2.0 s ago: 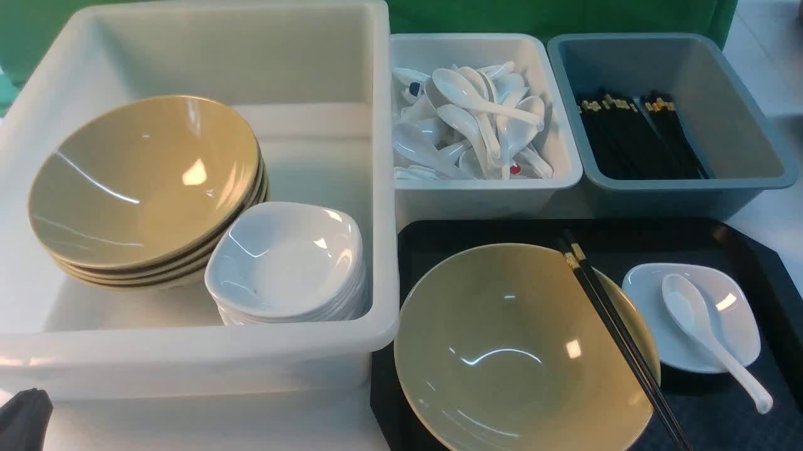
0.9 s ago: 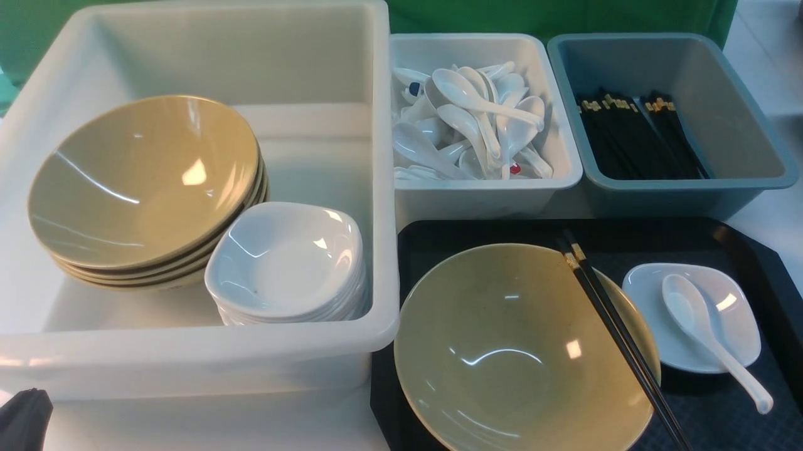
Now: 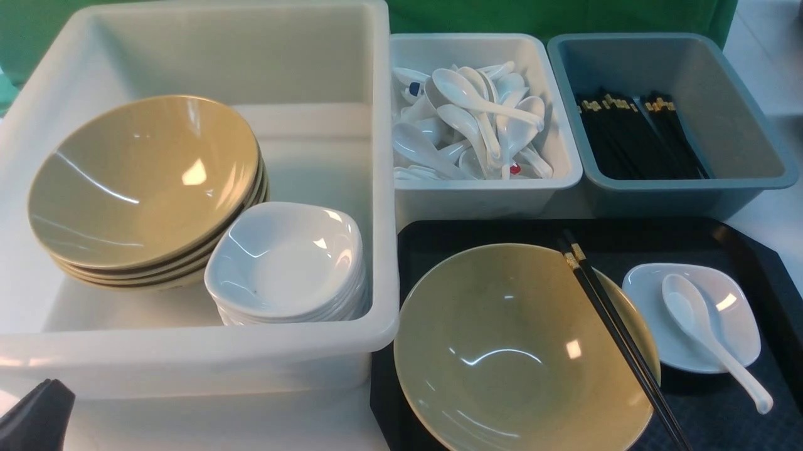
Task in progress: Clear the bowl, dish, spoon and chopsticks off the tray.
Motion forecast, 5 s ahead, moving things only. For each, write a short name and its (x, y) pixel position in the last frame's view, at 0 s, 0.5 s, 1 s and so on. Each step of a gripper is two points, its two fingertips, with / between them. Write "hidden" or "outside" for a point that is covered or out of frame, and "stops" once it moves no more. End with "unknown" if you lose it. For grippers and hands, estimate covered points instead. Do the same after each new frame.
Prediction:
pair of black chopsticks: (626, 343) (626, 343) (626, 343) (626, 343) (626, 343) (633, 313) (649, 247) (660, 179) (650, 156) (641, 138) (641, 138)
robot's left gripper: (55, 399)/(55, 399) (85, 366)/(85, 366) outside (118, 284)/(118, 284) (339, 350)/(339, 350) (336, 359)/(336, 359) (333, 358)/(333, 358) (386, 298)/(386, 298) (425, 311)/(425, 311) (493, 152)/(493, 152) (498, 224)/(498, 224)
robot's right gripper: outside outside outside (761, 311)/(764, 308) (622, 339)/(657, 310) (588, 343)/(628, 314) (599, 337)/(609, 330) (662, 73)/(676, 68) (639, 46)/(654, 45) (696, 41)/(758, 25) (713, 321)/(772, 303)

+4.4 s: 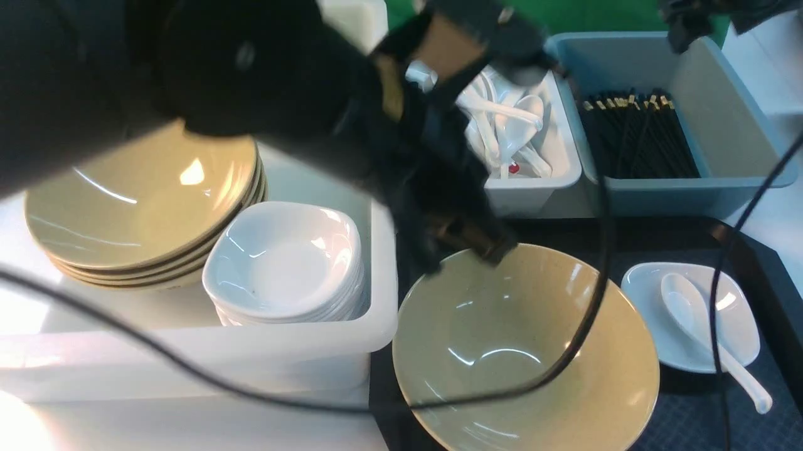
white soup spoon: (709, 336) (703, 338) (697, 340) (706, 340) (708, 339) (711, 338) (711, 351) (730, 281) (576, 53) (477, 105) (477, 100)
small white dish: (691, 318) (691, 321) (690, 323) (690, 324) (690, 324) (690, 324) (692, 332) stops
robot's left gripper: (472, 201)/(472, 201) (499, 186)/(499, 186) (488, 269)/(488, 269) (458, 260)/(458, 260) (307, 297)/(307, 297) (327, 288)/(327, 288) (326, 302)/(326, 302) (329, 323)/(329, 323) (292, 401)/(292, 401) (296, 443)/(296, 443) (411, 235)/(424, 246)
robot's right gripper: (677, 44)/(736, 29) (722, 274)/(784, 255) (663, 349)/(713, 335) (696, 297)/(706, 294) (686, 145)/(690, 144) (710, 342)/(742, 326) (672, 365)/(717, 345) (688, 281)/(721, 267) (536, 34)/(569, 24) (507, 34)/(556, 18) (635, 14)/outside

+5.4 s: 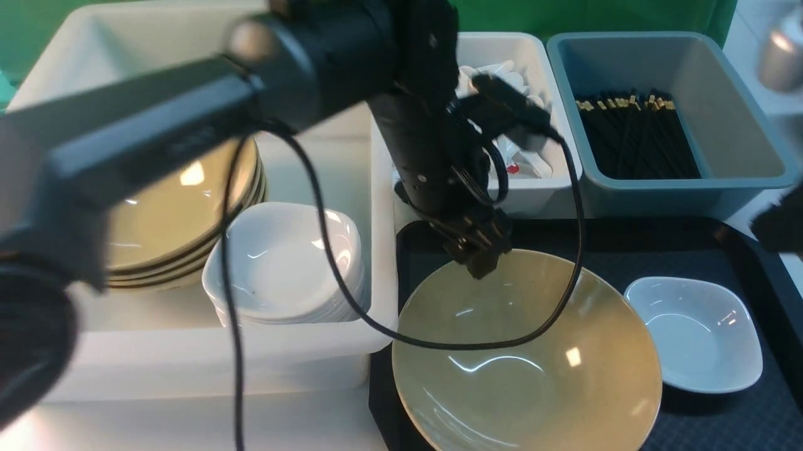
large tan bowl: (528, 358) (553, 368) (476, 188) (289, 173) (141, 164) (142, 173) stops
small white dish: (694, 335) (694, 335) (694, 335) (694, 335) (694, 335) (694, 335) (694, 335) (694, 335) (677, 319) (537, 246) (257, 217)
robot's left gripper: (454, 233)/(485, 267) (486, 291)/(490, 294) (362, 83)/(364, 84) outside (44, 175)/(67, 169) outside (406, 165)/(467, 188) (602, 281)/(655, 313) (636, 301)/(658, 312) (527, 137)/(529, 138) (201, 194)/(202, 195)
robot's right gripper: (762, 232)/(792, 211) outside (689, 135)/(695, 130) (384, 173)/(386, 168) (461, 189)/(463, 184) (515, 164)/(517, 160) (741, 188)/(745, 185) outside outside outside (468, 221)/(471, 216)

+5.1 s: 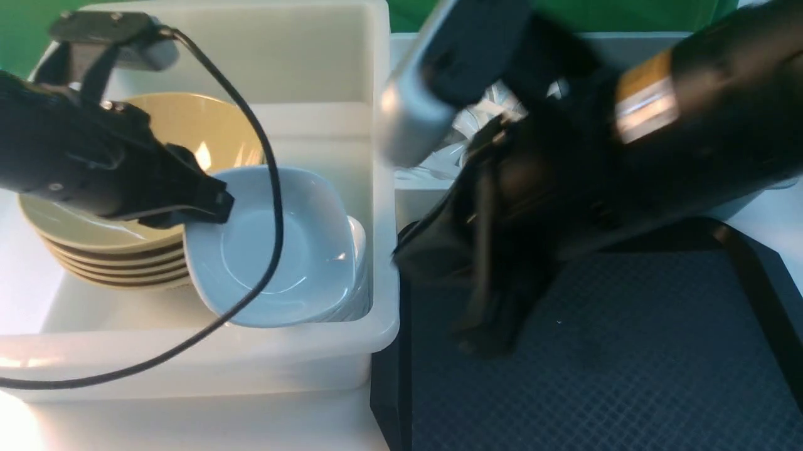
small white dish: (270, 246) (280, 248) (284, 253) stops
robot's left gripper: (221, 206)/(222, 207) (219, 190)/(256, 211) (95, 126)/(121, 138) outside outside outside stops
robot's right gripper: (411, 263)/(414, 257) (428, 301)/(431, 294) (467, 258)/(470, 252) (451, 234)/(455, 226) (614, 134)/(621, 123) (692, 161)/(700, 146) (679, 189)/(687, 175) outside outside stops

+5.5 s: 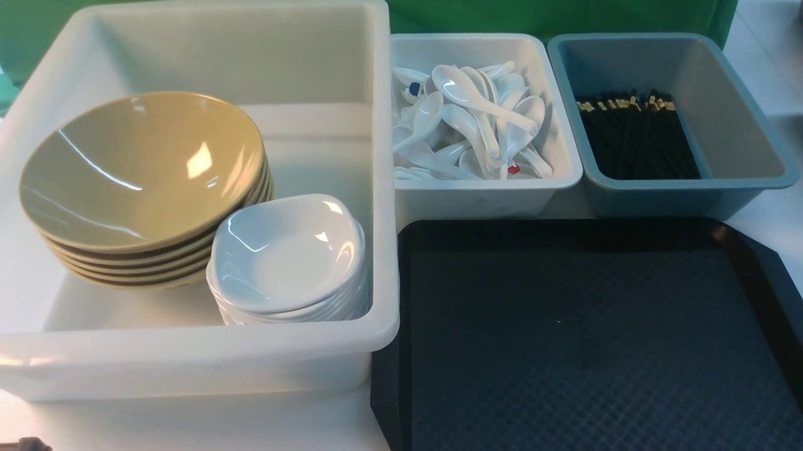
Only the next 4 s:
robot's left gripper: outside (36, 405)/(36, 405) stops

